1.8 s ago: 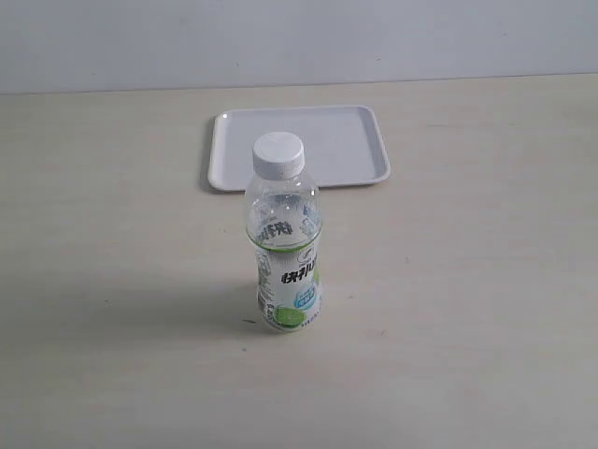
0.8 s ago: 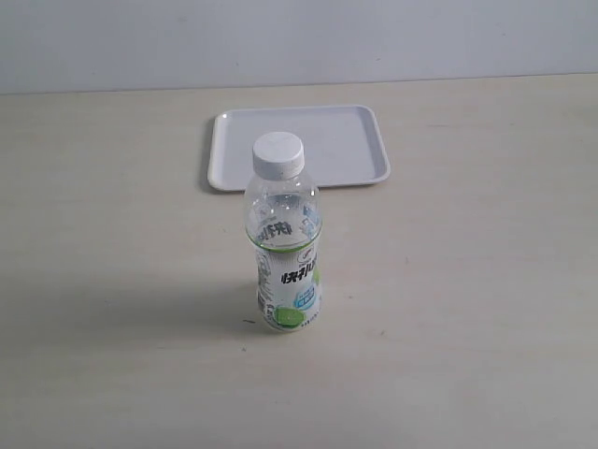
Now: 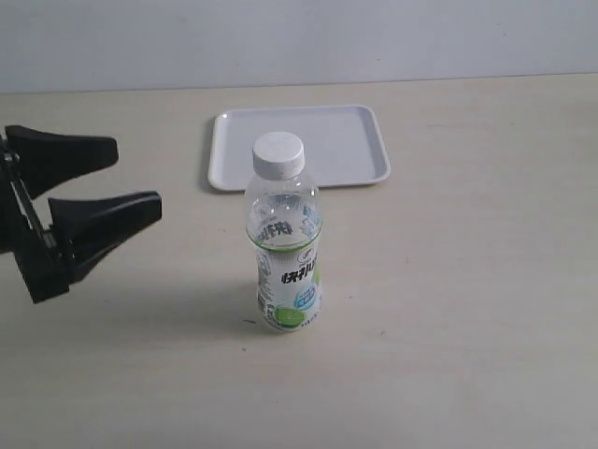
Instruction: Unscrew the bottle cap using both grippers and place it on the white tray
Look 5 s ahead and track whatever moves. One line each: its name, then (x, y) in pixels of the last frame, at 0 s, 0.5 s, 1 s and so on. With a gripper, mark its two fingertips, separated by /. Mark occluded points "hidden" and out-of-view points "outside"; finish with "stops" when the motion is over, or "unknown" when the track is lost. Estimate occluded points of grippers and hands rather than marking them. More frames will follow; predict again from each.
clear plastic bottle with lime label: (285, 243) (285, 243) (285, 243) (285, 243) (285, 243) (285, 243) (284, 242) (281, 239) (276, 234) stops
white bottle cap: (278, 155) (278, 155) (278, 155) (278, 155) (278, 155) (278, 155) (278, 155) (276, 151) (283, 147) stops
robot's left gripper: (128, 154)/(169, 209) (177, 212)/(199, 281) (229, 236)/(251, 307) (276, 228)/(298, 299) (293, 217)/(322, 285) (299, 219)/(325, 273) (299, 217)/(325, 271) (301, 221)/(322, 265) (288, 216)/(308, 262) stops

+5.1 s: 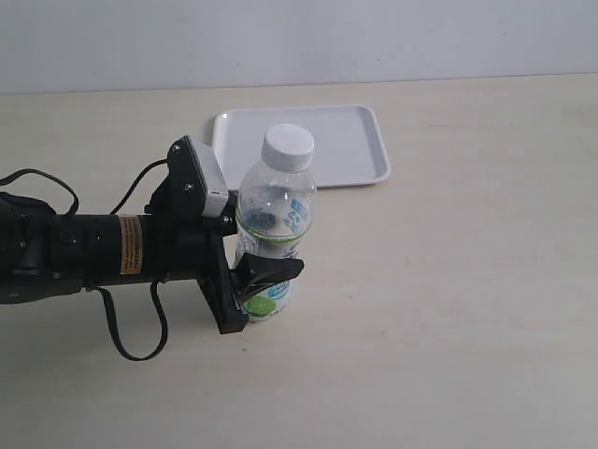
robot's right gripper: outside (422, 85)/(422, 85) (292, 123)/(339, 103) (262, 159)/(321, 137) (264, 158)/(323, 135) (262, 154)/(321, 132) (263, 154)/(322, 132) (270, 158)/(328, 134) (259, 172)/(317, 135) (267, 168)/(314, 139) (268, 167)/(308, 141)

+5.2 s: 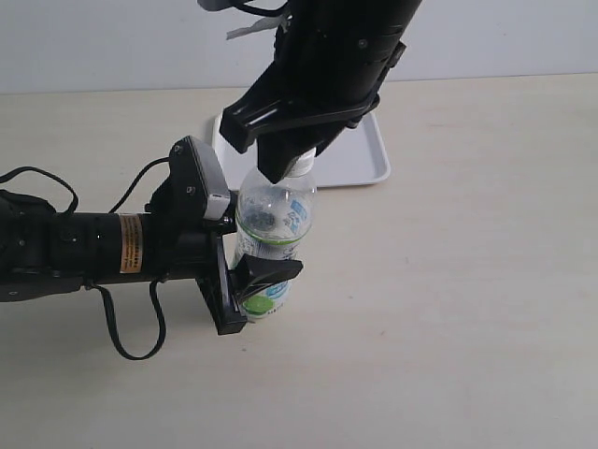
robot's right gripper: (265, 176)/(305, 151) (267, 177)/(307, 151) (263, 177)/(311, 147) (269, 183)/(315, 153) (269, 180)/(316, 150) (271, 165)/(319, 134) (266, 166)/(310, 138) (267, 168)/(309, 139) (275, 172)/(308, 143) (278, 174)/(304, 140) (287, 179)/(281, 134)

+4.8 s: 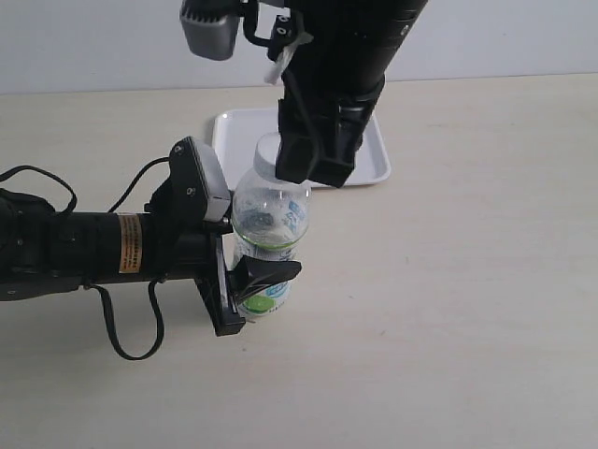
robot's right gripper: (282, 179)/(286, 136) (286, 166)/(274, 140) (283, 174)/(265, 101) (224, 155)/(293, 124) (242, 157)/(305, 126) (251, 171)/(304, 142) (258, 172)/(300, 152) (266, 178)/(289, 142) (286, 183)/(269, 137) (295, 180)/(260, 137) (262, 189)/(271, 110)

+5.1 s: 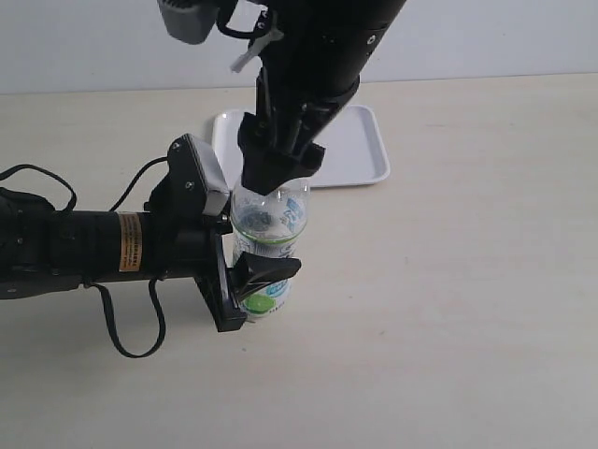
robot's right gripper: (253, 186)/(281, 115) (260, 202)/(314, 152) (244, 181)/(302, 137) (257, 172)/(292, 146) (267, 181)/(282, 142) (282, 187)/(264, 140) (290, 186)/(252, 144) (266, 185)/(227, 112) (246, 197)/(280, 138) (271, 174)/(322, 124) (268, 166)/(309, 131)

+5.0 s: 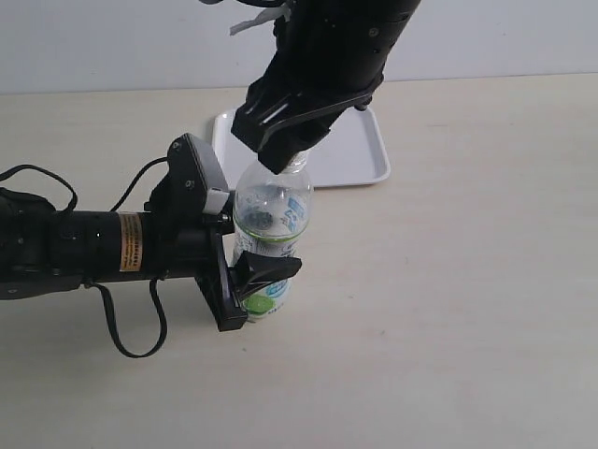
clear plastic bottle with lime label: (271, 231) (271, 231) (271, 232) (270, 230) (270, 229) (266, 224) (248, 211) (240, 209) (242, 213) stops
white bottle cap: (284, 145) (284, 143) (285, 144) (284, 133) (288, 95) (301, 41) hidden hidden (344, 149) stops
robot's left gripper: (283, 221)/(304, 266) (283, 221)/(304, 267) (284, 222)/(304, 268) (284, 221)/(304, 267) (284, 221)/(304, 267) (281, 216)/(303, 260) (260, 205)/(289, 244) stops
robot's right gripper: (268, 166)/(309, 131) (268, 167)/(303, 138) (283, 176)/(288, 131) (301, 166)/(263, 126) (308, 150)/(260, 116) (340, 43)/outside (356, 27)/outside (360, 94)/(393, 77) (323, 144)/(350, 136) (315, 162)/(357, 147) (316, 127)/(361, 112)

